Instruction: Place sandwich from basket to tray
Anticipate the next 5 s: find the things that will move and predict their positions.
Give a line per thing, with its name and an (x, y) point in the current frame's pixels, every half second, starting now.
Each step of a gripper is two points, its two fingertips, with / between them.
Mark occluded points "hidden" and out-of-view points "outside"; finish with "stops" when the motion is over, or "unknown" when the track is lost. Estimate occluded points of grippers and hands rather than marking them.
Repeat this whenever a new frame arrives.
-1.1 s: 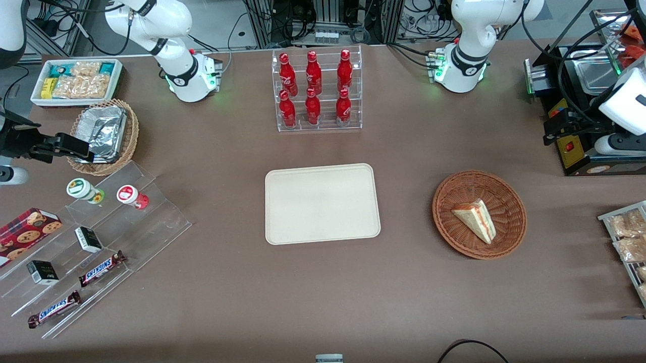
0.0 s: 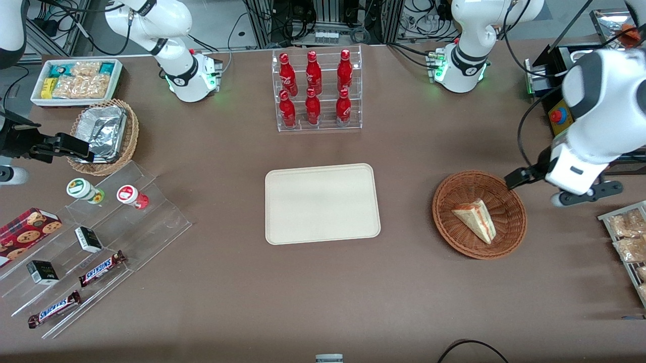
triangular sandwich: (476, 219) (476, 219) (476, 219) (476, 219) (476, 219) (476, 221) (475, 220) (418, 211) (352, 202) (338, 202) (323, 203)
gripper: (510, 187)/(543, 178) (487, 206)/(511, 190) (476, 212)/(498, 197) (471, 217)/(492, 202) (466, 218)/(487, 203) (468, 216)/(478, 209) (476, 213)/(481, 210) (418, 200)/(423, 199) (346, 185)/(351, 185) (321, 189)/(326, 189) (317, 191)/(321, 192)

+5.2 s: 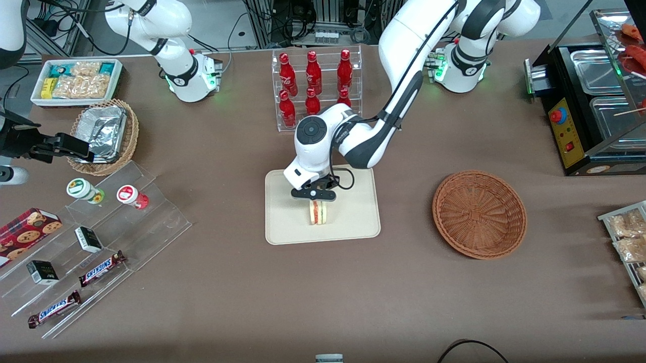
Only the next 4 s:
gripper: (317, 191)/(321, 191) (316, 191)/(325, 191) (310, 191)/(337, 190) (355, 187)/(389, 180) (419, 181)/(456, 175) (480, 174)/(519, 173) (521, 159)/(562, 160) (534, 158)/(574, 158) (538, 163)/(581, 163)

